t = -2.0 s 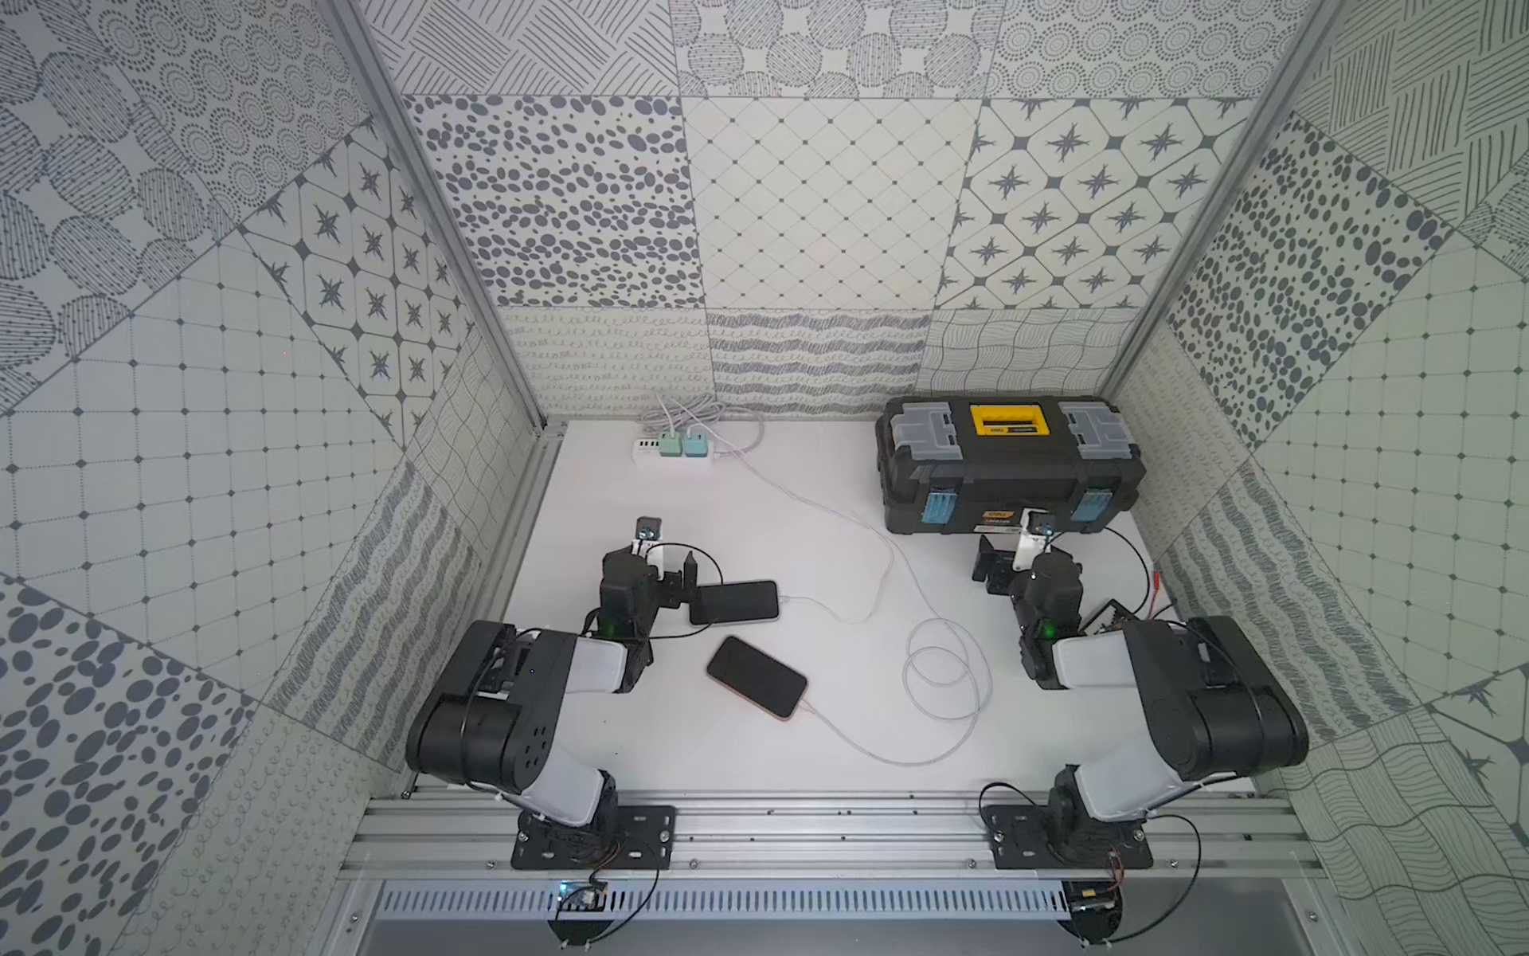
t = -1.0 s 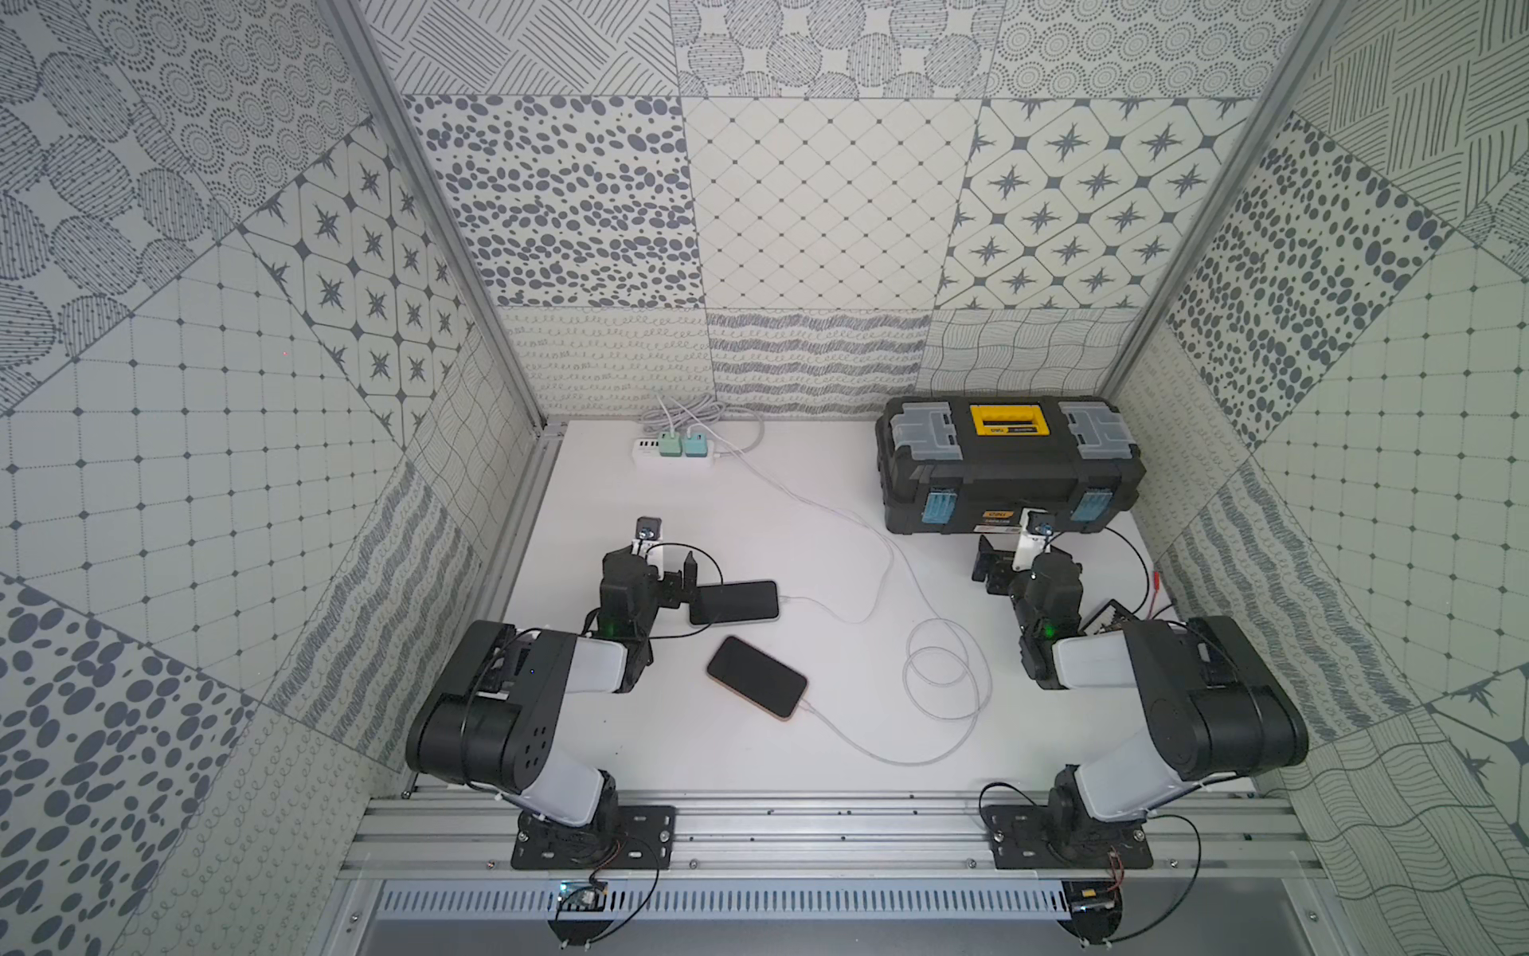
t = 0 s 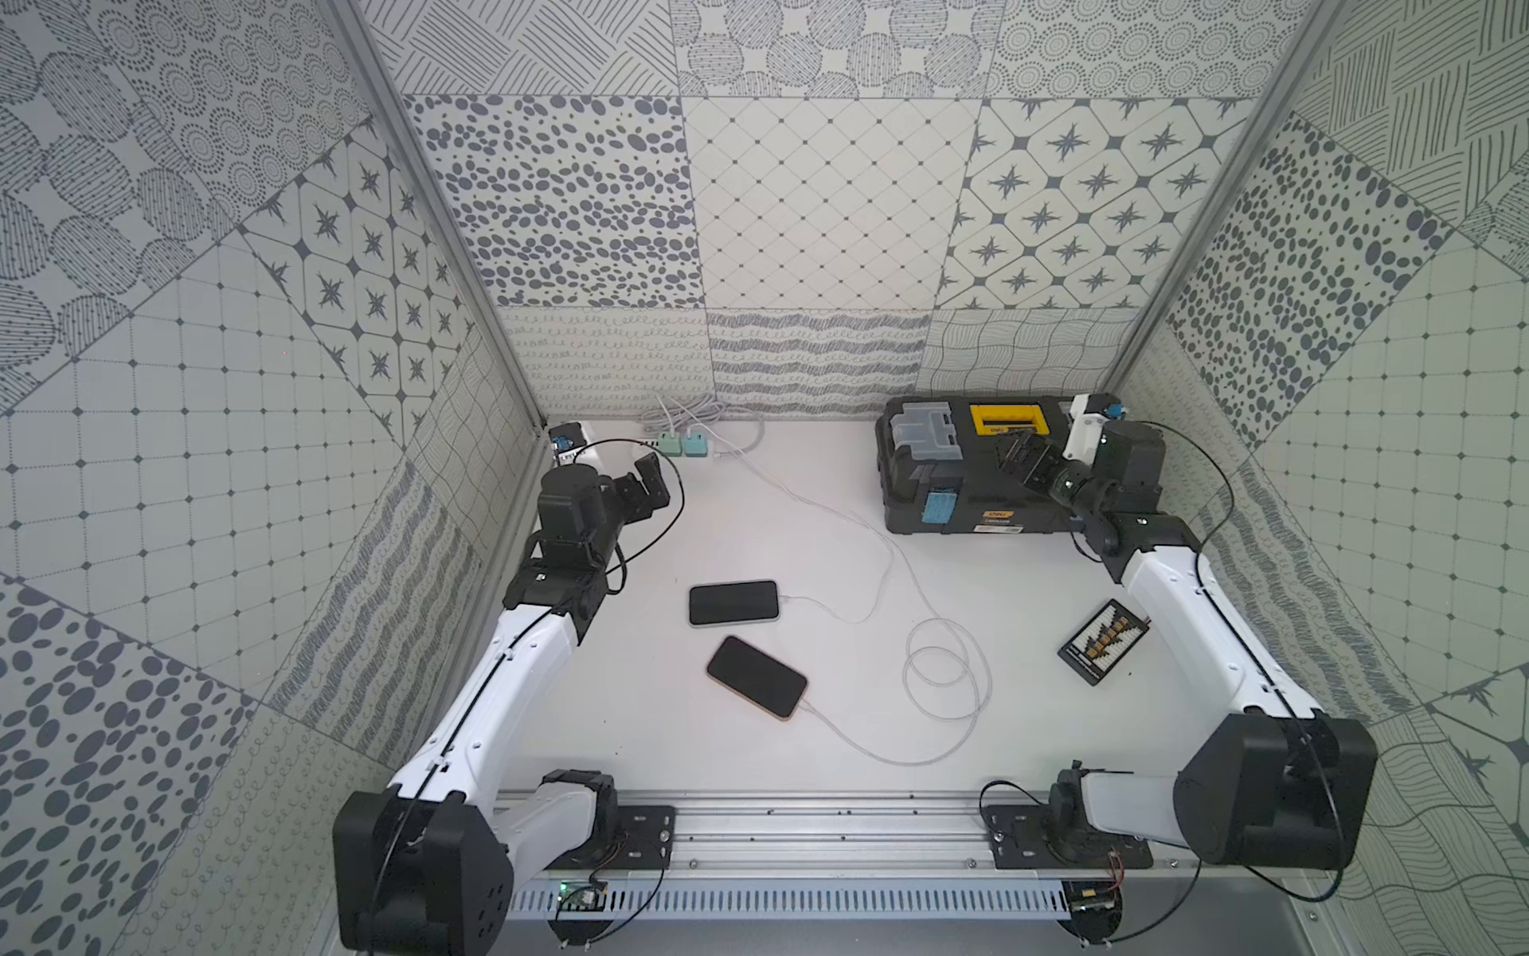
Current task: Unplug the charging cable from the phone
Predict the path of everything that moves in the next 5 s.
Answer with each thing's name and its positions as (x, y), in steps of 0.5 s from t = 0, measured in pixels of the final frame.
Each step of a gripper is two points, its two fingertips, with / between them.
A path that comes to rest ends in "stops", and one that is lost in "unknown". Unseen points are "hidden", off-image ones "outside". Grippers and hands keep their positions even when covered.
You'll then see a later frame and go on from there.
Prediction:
black phone: (733, 602) (733, 602) (733, 602) (733, 602) (748, 590) (762, 578) stops
left gripper: (655, 454)/(597, 471) (681, 543)/(633, 578) (719, 610)/(673, 652) (736, 607)/(688, 652) (758, 578)/(708, 622) (779, 548)/(727, 592) (786, 543)/(731, 587) (790, 543)/(731, 588) (796, 546)/(737, 589) stops
right gripper: (1008, 440)/(1044, 468) (925, 492)/(925, 526) (893, 516)/(895, 549) (903, 521)/(905, 552) (906, 529)/(910, 560) (910, 536)/(914, 567) (911, 544)/(916, 575) (912, 553)/(917, 582) stops

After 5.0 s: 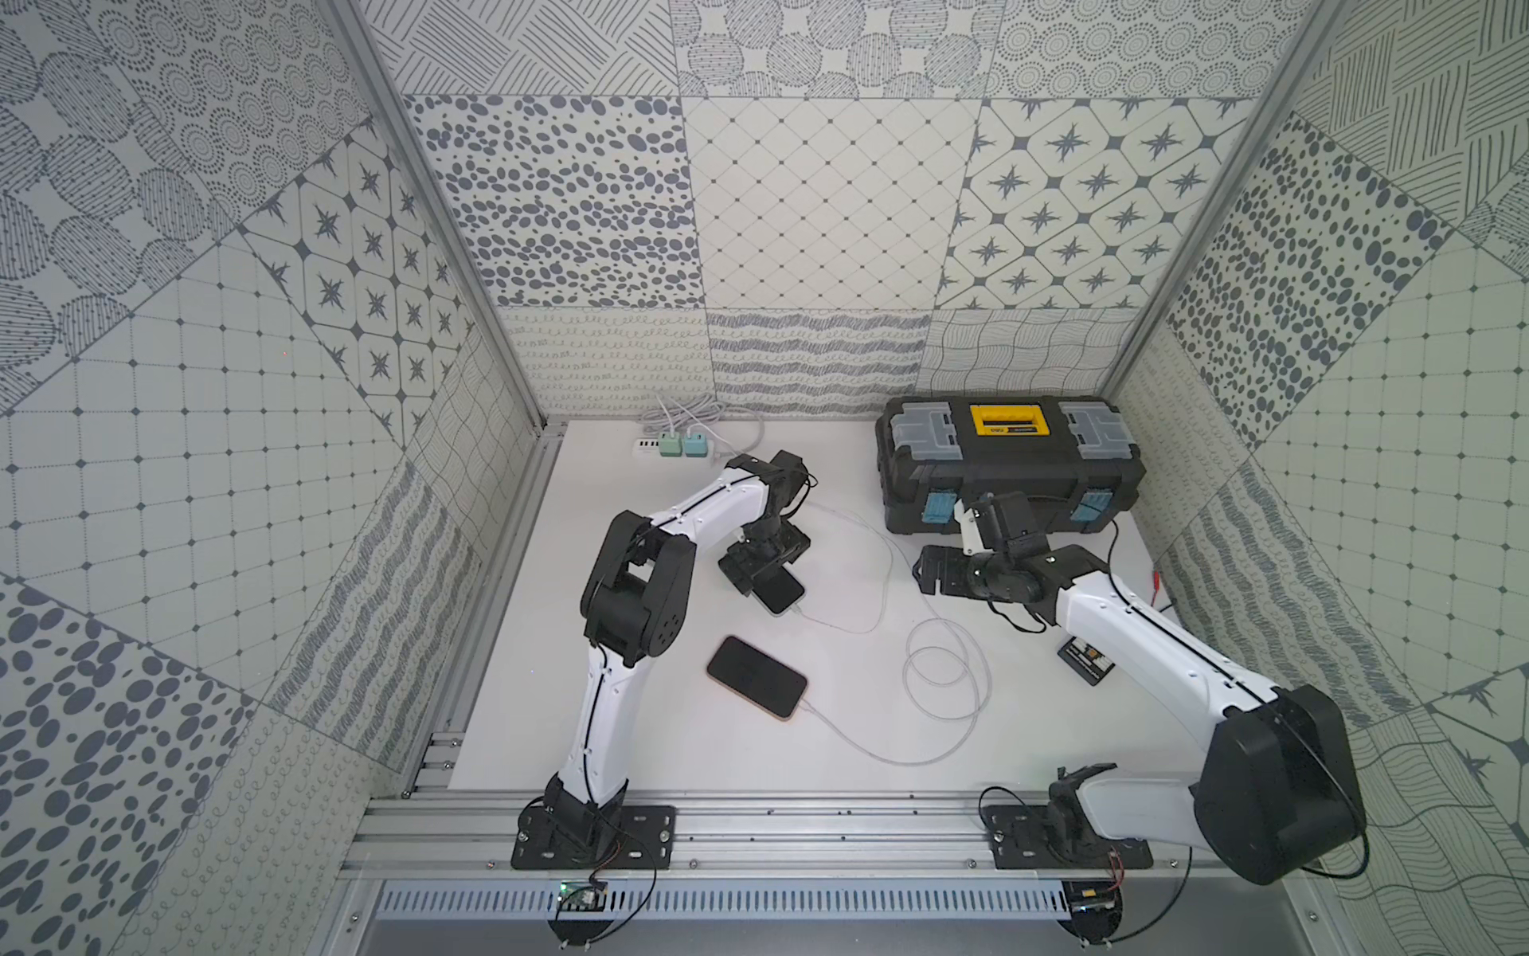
black phone: (764, 576) (764, 576) (764, 576) (764, 576) (765, 572) (769, 551) (766, 538) stops
left gripper: (798, 550)/(743, 593) (800, 552)/(745, 593) (799, 554)/(745, 593) (790, 560)/(751, 590) (787, 560)/(754, 586) (790, 539)/(756, 566) (787, 526)/(751, 554) stops
right gripper: (913, 559)/(917, 588) (915, 557)/(920, 586) (917, 555)/(921, 586) (918, 554)/(923, 585) (918, 555)/(923, 584) (903, 559)/(907, 587) (856, 568)/(861, 590) (826, 568)/(830, 586) (802, 564)/(806, 577) (789, 567)/(790, 576) (786, 571)/(786, 576)

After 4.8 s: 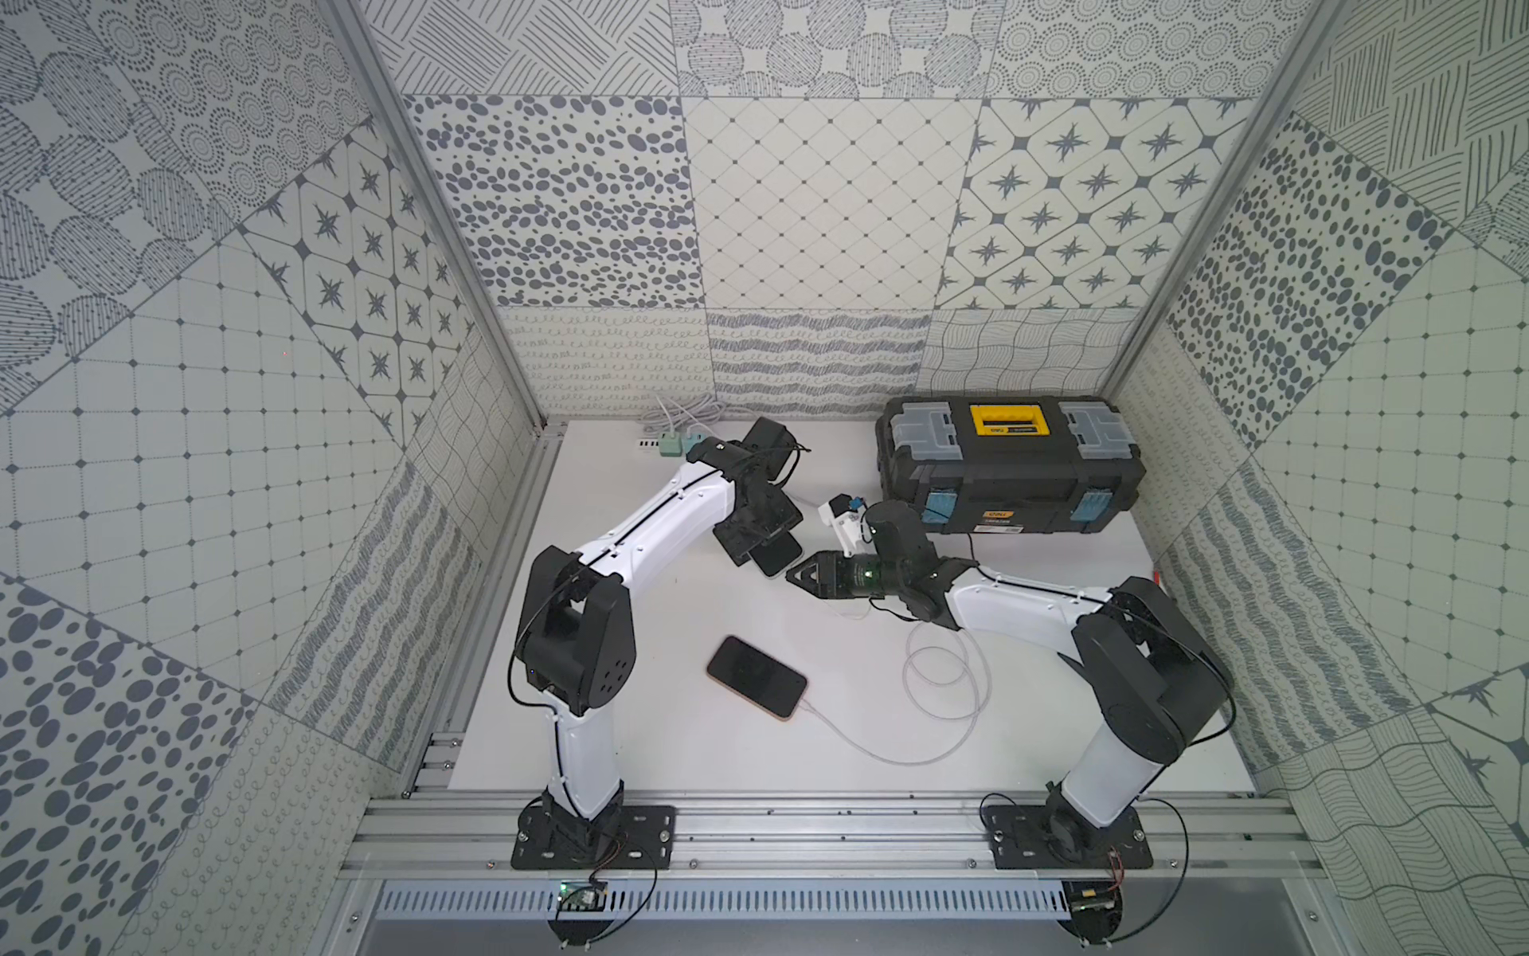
black phone: (760, 538) (757, 535) (757, 535) (756, 535) (756, 535) (755, 535) (753, 535) (749, 533) (741, 528) (732, 542) (718, 556)
left gripper: (781, 526)/(745, 554) (779, 523)/(743, 552) (779, 523)/(743, 552) (778, 523)/(742, 552) (777, 523)/(741, 552) (776, 523)/(740, 552) (775, 523)/(739, 552) (771, 521)/(735, 550) (762, 516)/(726, 545) (754, 530)/(720, 559) (739, 546)/(706, 571)
right gripper: (786, 571)/(786, 576) (786, 571)/(786, 576) (786, 571)/(786, 576) (786, 570)/(786, 575) (786, 569)/(786, 574) (786, 569)/(786, 574) (784, 569)/(784, 574) (786, 572)/(786, 577) (793, 581)/(793, 586) (824, 571)/(824, 576) (839, 571)/(839, 576)

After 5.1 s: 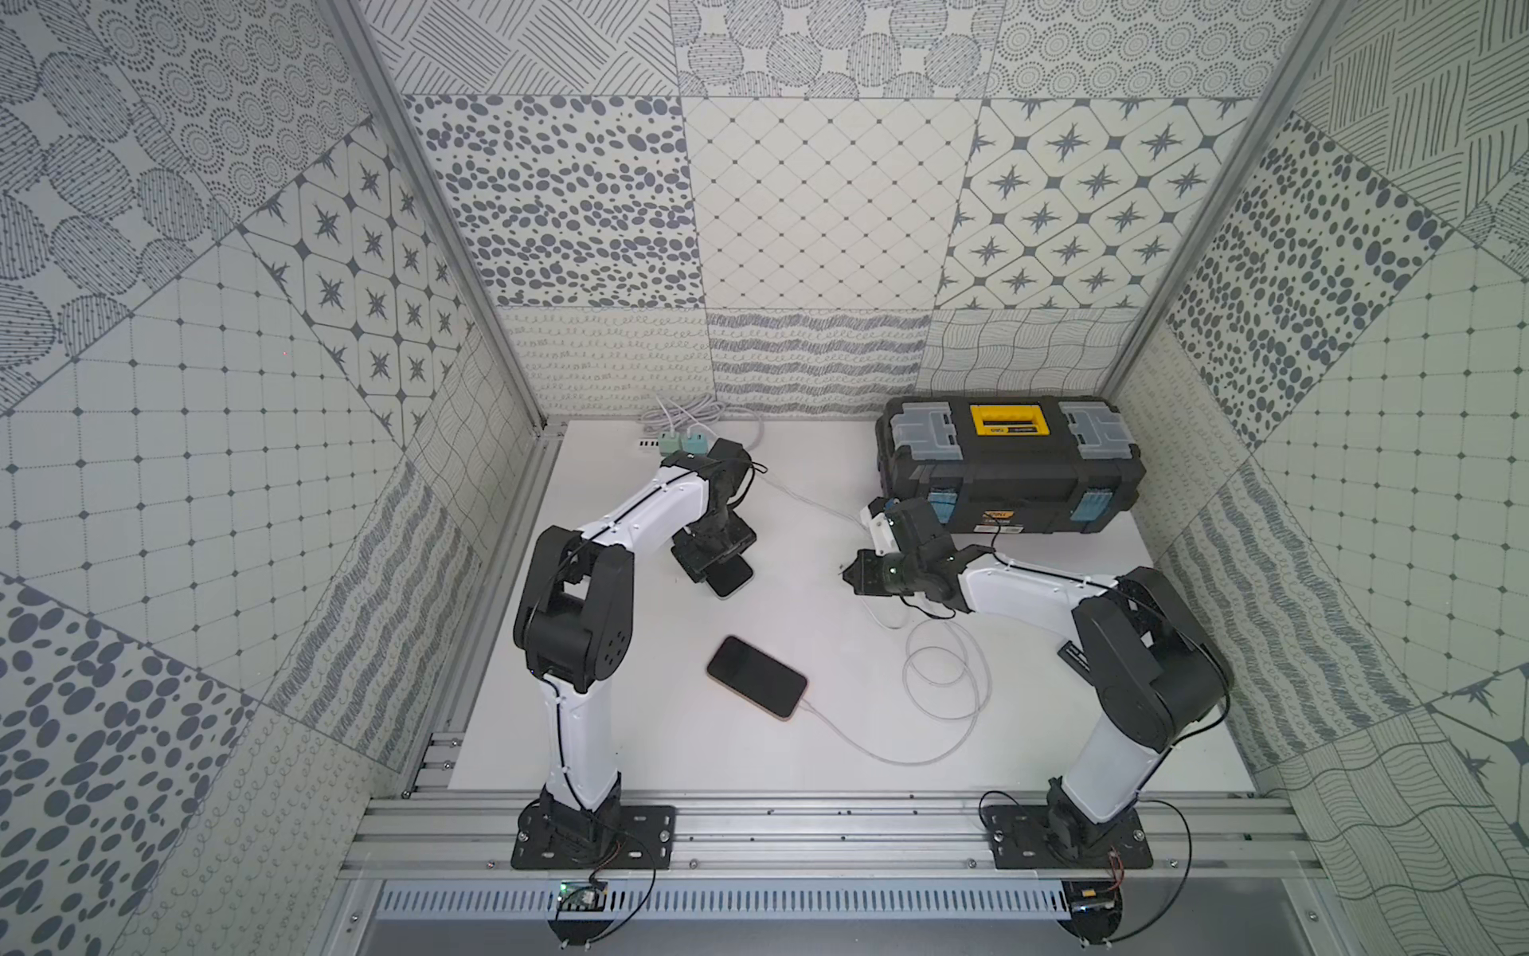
left gripper: (736, 550)/(702, 574) (738, 552)/(705, 576) (740, 555)/(703, 568) (743, 559)/(700, 561) (742, 564)/(695, 562) (749, 564)/(683, 562) (746, 577)/(667, 584) (753, 631)/(668, 664) (770, 647)/(696, 696) (793, 634)/(723, 681) (815, 635)/(742, 673)

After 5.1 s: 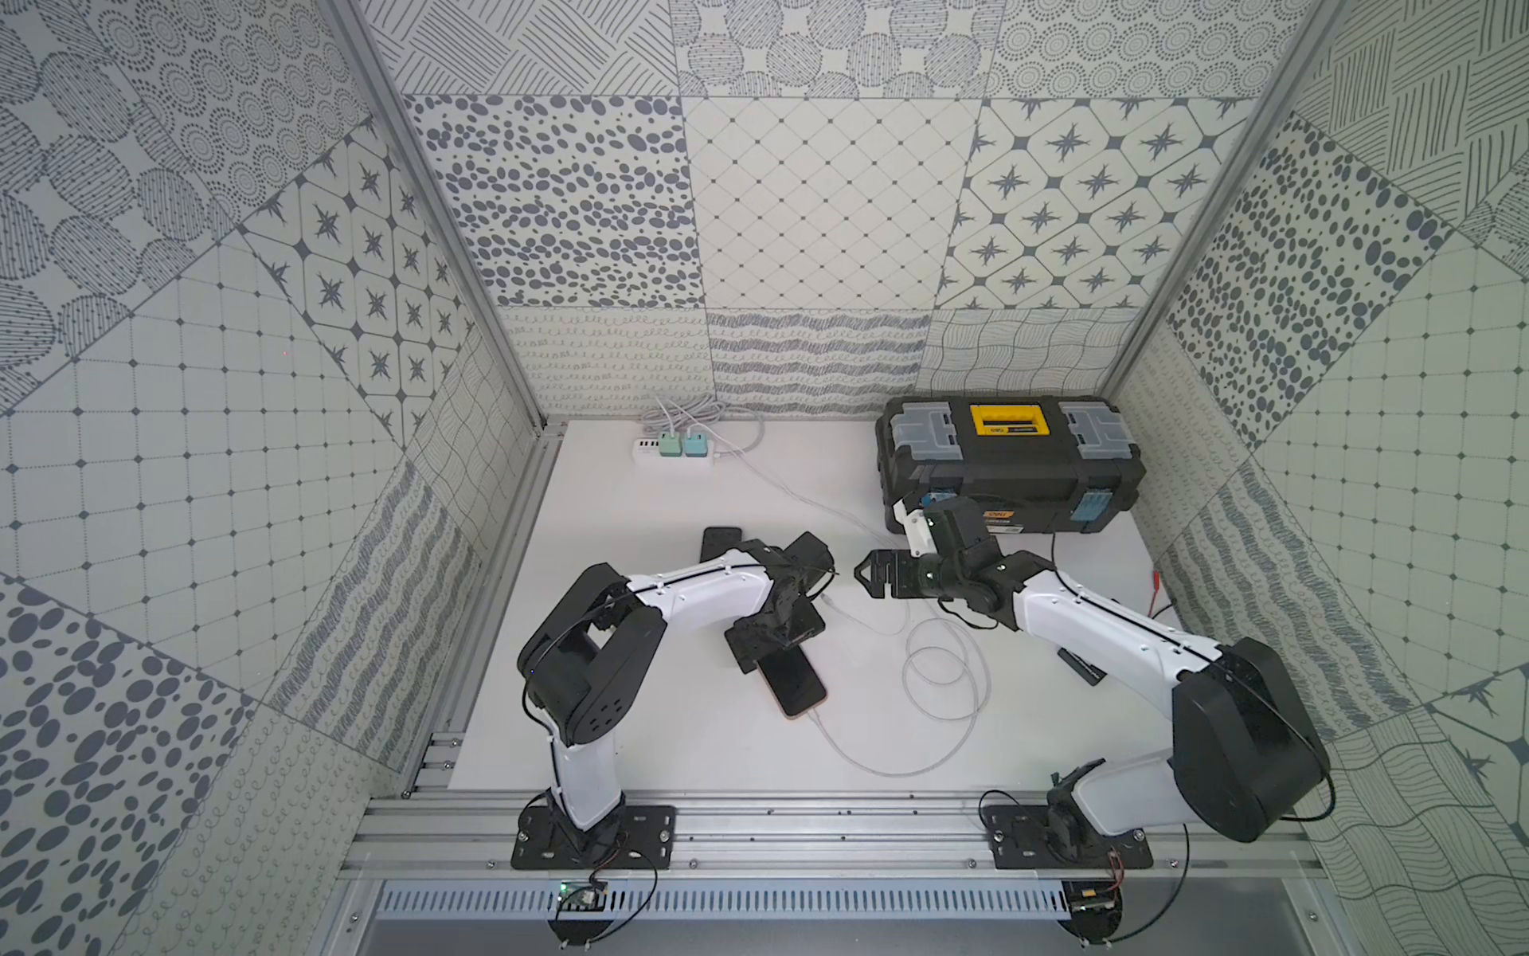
phone in pink case: (788, 674) (788, 674) (791, 662) (798, 633) (793, 594) (785, 567) (784, 562) stops
left gripper: (819, 636)/(745, 672) (827, 652)/(753, 684) (820, 647)/(765, 672) (821, 622)/(776, 643) (815, 585)/(774, 604) (807, 558)/(766, 577) (805, 552)/(764, 571) stops
right gripper: (853, 564)/(855, 586) (872, 557)/(874, 578) (875, 558)/(877, 579) (876, 561)/(879, 582) (862, 582)/(865, 603) (831, 609)/(834, 625) (810, 614)/(812, 624) (806, 610)/(806, 616) stops

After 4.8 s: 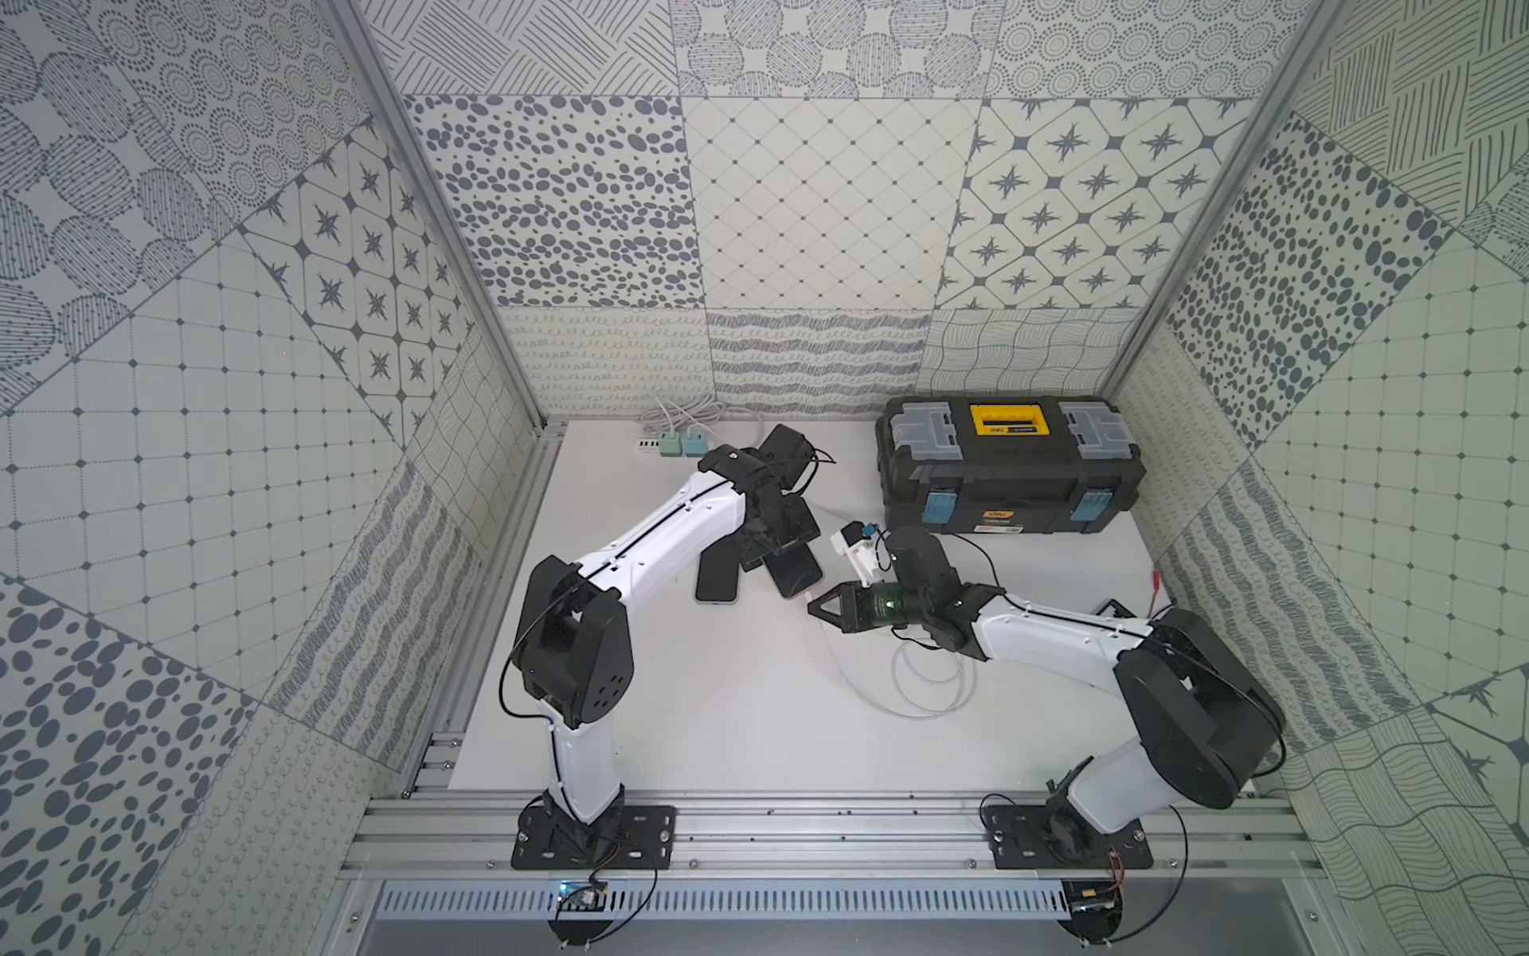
left gripper: (803, 545)/(762, 564) (803, 537)/(762, 557) (804, 539)/(763, 556) (807, 554)/(764, 566) (807, 557)/(764, 562) (806, 560)/(763, 560) (803, 563)/(760, 562) (800, 566)/(757, 564) (812, 566)/(747, 562) (815, 540)/(742, 535) (764, 533)/(734, 555)
right gripper: (805, 607)/(805, 612) (817, 603)/(817, 607) (839, 600)/(839, 605) (874, 600)/(874, 605) (867, 600)/(870, 612) (864, 597)/(868, 615) (867, 592)/(871, 610) (870, 586)/(874, 605) (872, 584)/(876, 605) (874, 551)/(881, 574) (929, 509)/(936, 538)

